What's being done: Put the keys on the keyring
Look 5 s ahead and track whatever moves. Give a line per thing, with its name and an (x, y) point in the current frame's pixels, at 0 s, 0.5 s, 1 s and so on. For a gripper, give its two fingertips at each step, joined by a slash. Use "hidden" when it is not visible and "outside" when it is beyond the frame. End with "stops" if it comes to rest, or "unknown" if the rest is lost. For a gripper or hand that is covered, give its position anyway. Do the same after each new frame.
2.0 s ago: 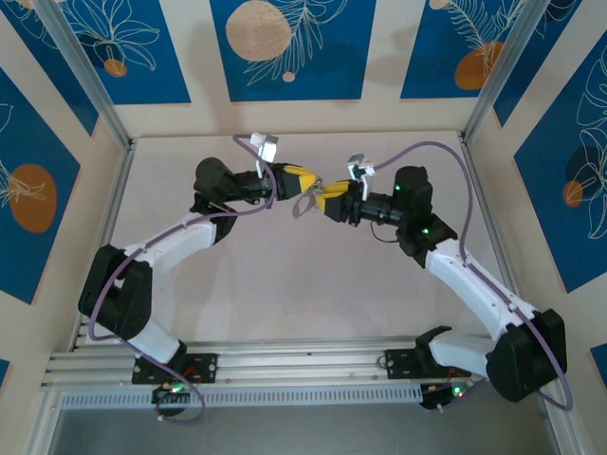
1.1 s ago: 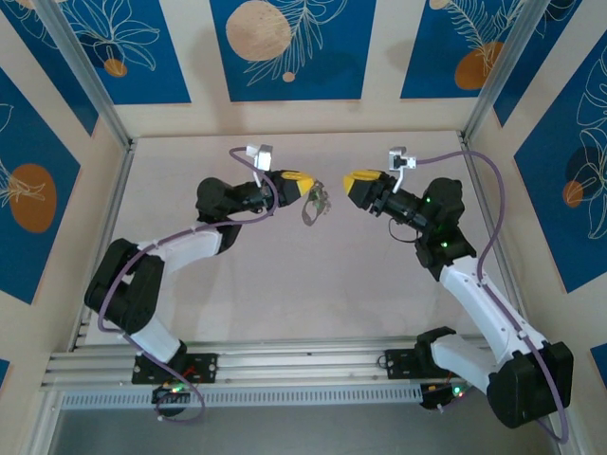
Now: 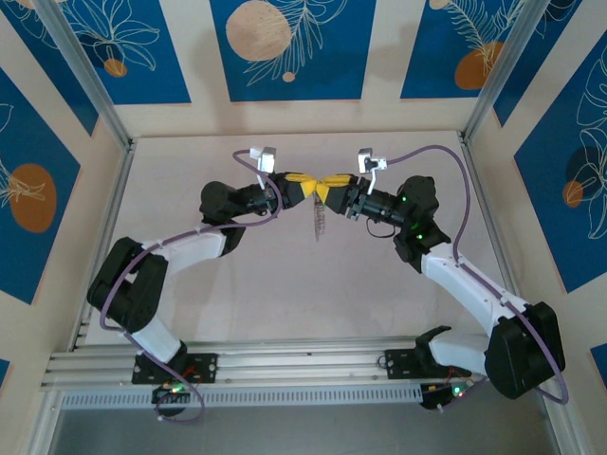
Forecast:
green-capped key: (321, 202) (323, 201) (327, 194) (325, 192) (323, 198) (323, 203) (323, 204) (323, 205) (323, 205) (322, 198) (320, 188)
robot's left gripper: (317, 183)/(316, 183) (316, 182)/(316, 182) (312, 174)/(313, 182) (306, 171)/(309, 183) (307, 179)/(310, 191) (308, 183)/(310, 194) (310, 184)/(311, 192) (313, 188)/(314, 191) (315, 189)/(315, 189) (314, 181)/(314, 181) (313, 172)/(313, 172)
robot's right gripper: (317, 186)/(321, 181) (318, 183)/(319, 183) (320, 178)/(320, 177) (320, 177)/(320, 176) (319, 186)/(319, 186) (318, 189)/(318, 189) (316, 190)/(317, 190) (315, 191)/(315, 191) (315, 189)/(316, 187) (337, 194)/(345, 186) (328, 200)/(337, 190)

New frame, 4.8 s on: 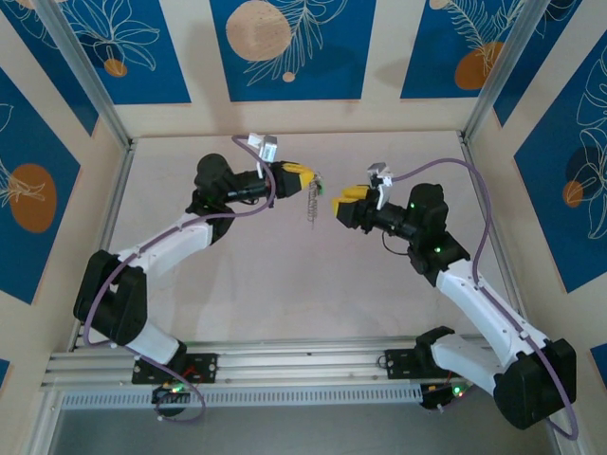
metal keyring with holder: (313, 200) (317, 199) (305, 198) (300, 208) (298, 198) (308, 194) (322, 194) (311, 204) (315, 199) (318, 197) (313, 198)
robot's right gripper: (332, 200)/(342, 192) (320, 195)/(330, 185) (314, 187)/(322, 179) (312, 191)/(313, 191) (302, 196)/(303, 195) (332, 201)/(338, 192) (333, 184)/(340, 175) (326, 171)/(331, 164) (324, 174)/(330, 166) (322, 177)/(326, 171) (321, 177)/(321, 175)

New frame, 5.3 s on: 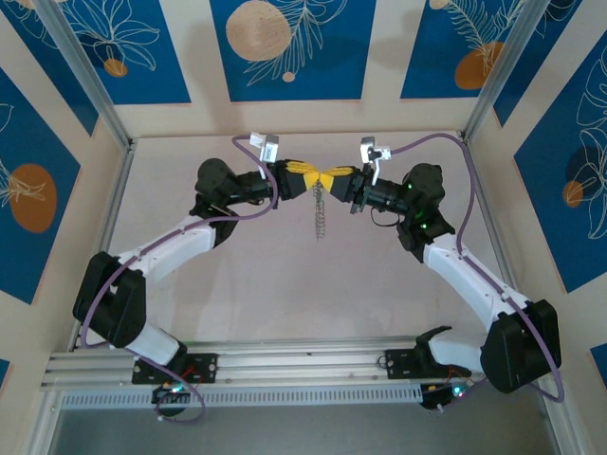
metal keyring with holder: (320, 207) (325, 181) (324, 195) (321, 203) (313, 200) (315, 205) (320, 204) (323, 197) (321, 197) (318, 201) (315, 199)
green-capped key: (320, 192) (335, 173) (330, 183) (325, 191) stops
robot's left gripper: (318, 172)/(318, 174) (309, 163)/(312, 178) (304, 156)/(307, 173) (309, 162)/(309, 173) (313, 169)/(313, 177) (317, 173)/(317, 180) (319, 177)/(319, 177) (321, 177)/(321, 177) stops
robot's right gripper: (320, 176)/(321, 175) (333, 157)/(333, 157) (327, 168)/(328, 168) (322, 176)/(322, 176) (321, 177)/(321, 177) (320, 177)/(320, 177) (319, 176)/(319, 175) (340, 185)/(343, 177) (330, 189)/(336, 180) (324, 189)/(330, 179) (321, 191)/(324, 186)

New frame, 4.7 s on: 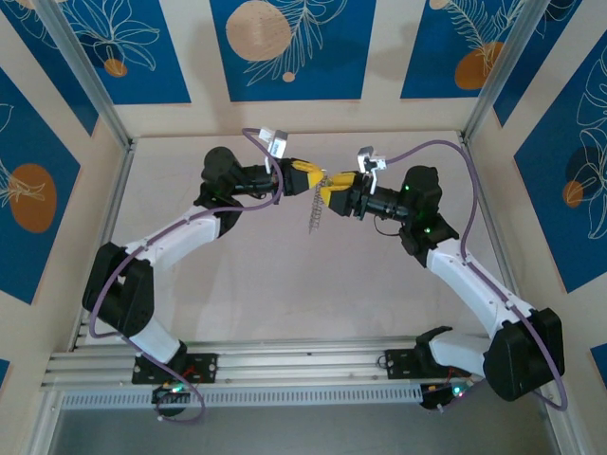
metal keyring with holder: (317, 201) (314, 197) (312, 193) (314, 191) (319, 195) (320, 192) (322, 189) (323, 189) (325, 190) (327, 192) (326, 196)
robot's left gripper: (323, 175)/(323, 175) (323, 173)/(323, 173) (323, 173)/(323, 173) (323, 174)/(323, 174) (319, 165)/(319, 165) (319, 159)/(319, 159) (323, 161)/(323, 161) (324, 162)/(324, 162) (325, 161)/(326, 163) (311, 149)/(315, 160) (301, 145)/(304, 159)
robot's right gripper: (321, 190)/(327, 181) (320, 192)/(321, 190) (316, 194)/(316, 194) (310, 196)/(310, 195) (332, 207)/(337, 198) (341, 173)/(346, 166) (334, 161)/(339, 153) (329, 162)/(331, 158) (329, 162)/(329, 162) (331, 165)/(331, 165) (331, 168)/(331, 167)

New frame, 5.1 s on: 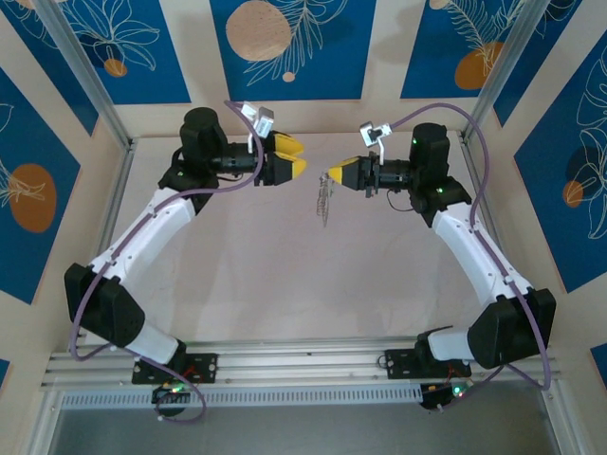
metal keyring with holder: (324, 199) (322, 204) (315, 207) (314, 202) (313, 199) (315, 198) (316, 197) (315, 187) (311, 173) (310, 165) (310, 162)
green-capped key: (330, 190) (325, 192) (319, 193) (319, 191) (319, 189) (321, 187) (323, 185) (321, 175) (316, 161) (313, 153) (313, 153)
robot's left gripper: (303, 149)/(305, 163) (305, 164)/(306, 176) (309, 168)/(309, 177) (310, 166)/(310, 172) (312, 168)/(312, 172) (315, 172)/(314, 172) (316, 170)/(316, 170) (318, 156)/(318, 156) (308, 134)/(308, 134) stops
robot's right gripper: (330, 171)/(330, 171) (324, 177)/(324, 176) (317, 178)/(317, 178) (317, 174)/(317, 174) (316, 174)/(316, 173) (317, 173)/(317, 173) (318, 170)/(318, 170) (340, 173)/(343, 167) (343, 166)/(349, 161) (330, 150)/(336, 144) (320, 138)/(326, 130)

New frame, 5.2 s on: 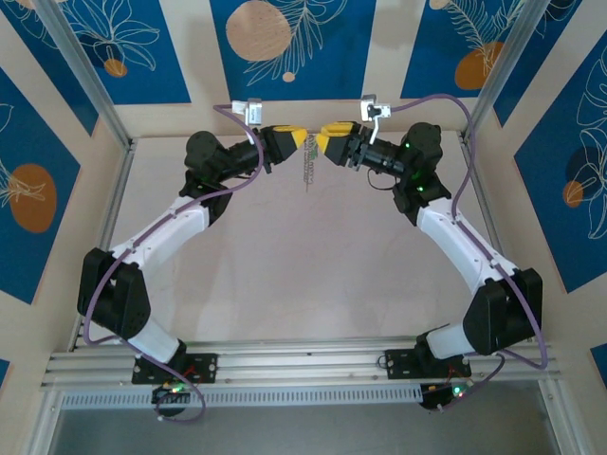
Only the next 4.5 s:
metal keyring with holder: (309, 162) (310, 163) (313, 165) (317, 166) (322, 168) (320, 168) (318, 169) stops
green-capped key: (313, 154) (314, 153) (317, 152) (323, 152) (330, 152) (327, 155) (325, 157) (326, 156) (327, 159) (322, 155)
robot's left gripper: (306, 132)/(306, 132) (308, 134)/(308, 134) (309, 134)/(309, 134) (307, 128)/(307, 137) (311, 133)/(311, 143) (314, 132)/(313, 142) (318, 134)/(317, 141) (320, 138)/(320, 140) stops
robot's right gripper: (317, 136)/(322, 129) (313, 136)/(316, 131) (312, 135)/(313, 135) (327, 129)/(327, 129) (327, 134)/(327, 134) (322, 138)/(322, 138) (321, 140)/(321, 140) (320, 140)/(320, 139) (328, 142)/(330, 134) (336, 153)/(340, 145)

